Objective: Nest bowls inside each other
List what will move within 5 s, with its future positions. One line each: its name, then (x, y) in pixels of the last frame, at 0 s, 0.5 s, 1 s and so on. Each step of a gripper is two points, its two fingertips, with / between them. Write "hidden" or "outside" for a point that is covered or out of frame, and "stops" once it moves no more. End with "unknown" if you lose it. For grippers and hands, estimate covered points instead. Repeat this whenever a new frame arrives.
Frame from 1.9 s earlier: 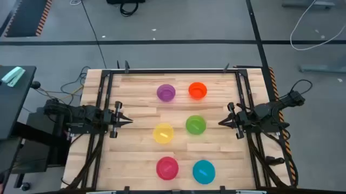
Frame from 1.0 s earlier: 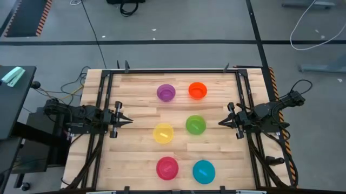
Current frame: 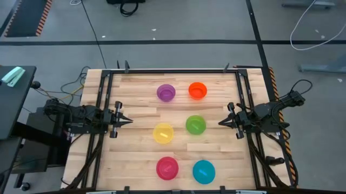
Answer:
robot's left gripper: (133, 121)/(133, 122) (132, 120)/(132, 121) (125, 114)/(124, 115) (132, 111)/(132, 113) (138, 112)/(138, 117) (140, 114)/(140, 119) stops
robot's right gripper: (218, 124)/(218, 123) (218, 124)/(218, 123) (220, 110)/(220, 109) (221, 101)/(221, 99) (210, 95)/(213, 92) (203, 91)/(206, 88) (210, 93)/(213, 90) (210, 96)/(213, 93) (204, 90)/(208, 88) (202, 89)/(205, 87) (202, 90)/(205, 89)

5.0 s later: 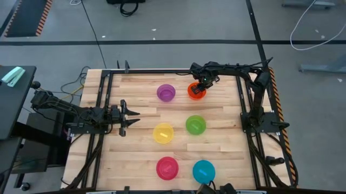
orange bowl: (197, 91) (196, 93) (196, 104) (196, 115) (196, 122) stops
robot's left gripper: (140, 114)/(140, 119) (140, 114)/(140, 119) (140, 114)/(140, 119) (140, 115)/(140, 119) (141, 115)/(141, 119) (141, 116)/(141, 120) (141, 116)/(141, 120) (141, 116)/(141, 120) (141, 116)/(141, 120) (139, 111)/(140, 114) (143, 94)/(144, 96)
robot's right gripper: (202, 90)/(205, 89) (203, 90)/(203, 90) (204, 90)/(204, 90) (202, 105)/(202, 105) (201, 116)/(201, 116) (201, 116)/(201, 115) (201, 116)/(202, 114) (203, 113)/(205, 111) (210, 136)/(212, 133) (211, 140)/(213, 137) (208, 135)/(210, 132)

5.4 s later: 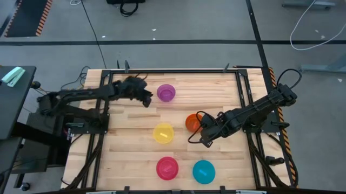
purple bowl: (166, 93) (166, 93) (164, 92) (163, 91) (163, 91) (163, 91) (162, 93) (161, 95) (159, 99) (160, 112) (161, 128)
robot's left gripper: (152, 93)/(153, 94) (159, 87)/(161, 89) (159, 88)/(162, 89) (157, 88)/(160, 90) (154, 85)/(157, 88) (153, 87)/(156, 89) (155, 90)/(158, 91) (157, 90)/(157, 90) (154, 95)/(154, 95) (156, 103)/(156, 103) (159, 124)/(159, 124)

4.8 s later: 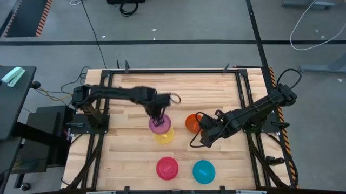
purple bowl: (160, 123) (163, 135) (163, 133) (164, 136) stops
robot's left gripper: (157, 116)/(157, 116) (161, 125)/(161, 125) (161, 125)/(161, 125) (161, 127)/(161, 129) (161, 123)/(162, 125) (155, 112)/(156, 115) (153, 108)/(154, 111) (152, 106)/(153, 109) (153, 106)/(154, 108) (153, 106)/(154, 108) (152, 109)/(152, 112)
robot's right gripper: (205, 130)/(207, 127) (205, 130)/(207, 127) (205, 130)/(207, 128) (205, 131)/(207, 128) (205, 131)/(207, 128) (209, 147)/(210, 143) (213, 157)/(215, 154) (211, 167)/(213, 164) (210, 166)/(212, 163) (210, 165)/(212, 162) (207, 160)/(207, 159)

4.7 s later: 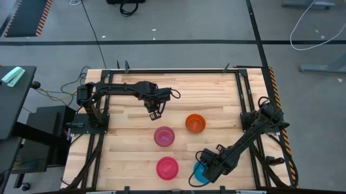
blue bowl: (204, 171) (202, 166) (196, 149) (193, 133) (192, 121) (199, 121) stops
robot's left gripper: (153, 107)/(154, 109) (152, 110)/(152, 112) (151, 109)/(151, 111) (153, 106)/(154, 108) (153, 106)/(153, 107) (154, 106)/(155, 107) (155, 106)/(156, 107) (156, 106)/(156, 106) (156, 106)/(157, 107) (155, 120)/(155, 121) (155, 128)/(155, 128)
robot's right gripper: (209, 163)/(210, 162) (205, 156)/(205, 156) (199, 139)/(199, 139) (195, 117)/(195, 117) (197, 114)/(197, 114) (205, 116)/(205, 116) (202, 117)/(203, 115) (204, 116)/(206, 114) (205, 114)/(207, 112) (209, 127)/(211, 125) (213, 140)/(215, 137)

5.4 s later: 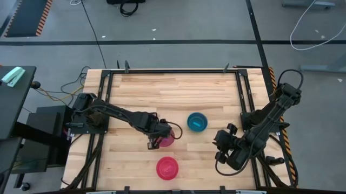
purple bowl: (164, 137) (164, 137) (164, 137) (164, 137) (163, 136) (162, 135) (162, 135) (167, 128) (179, 116) stops
yellow bowl: (164, 137) (164, 137) (164, 137) (164, 137) (163, 136) (162, 135) (162, 135) (167, 128) (179, 116) stops
robot's left gripper: (157, 132)/(157, 133) (161, 123)/(161, 123) (162, 123)/(162, 125) (163, 126)/(163, 129) (161, 127)/(161, 130) (161, 128)/(161, 129) (162, 127)/(162, 127) (165, 121)/(165, 121) (180, 107)/(180, 108) (179, 106)/(179, 106) (177, 109)/(177, 109)
robot's right gripper: (213, 143)/(215, 139) (213, 143)/(215, 140) (213, 142)/(214, 139) (213, 142)/(214, 139) (213, 142)/(214, 139) (212, 140)/(213, 137) (211, 140)/(213, 136) (212, 138)/(214, 135) (213, 132)/(215, 130) (212, 129)/(212, 129) (201, 123)/(202, 123)

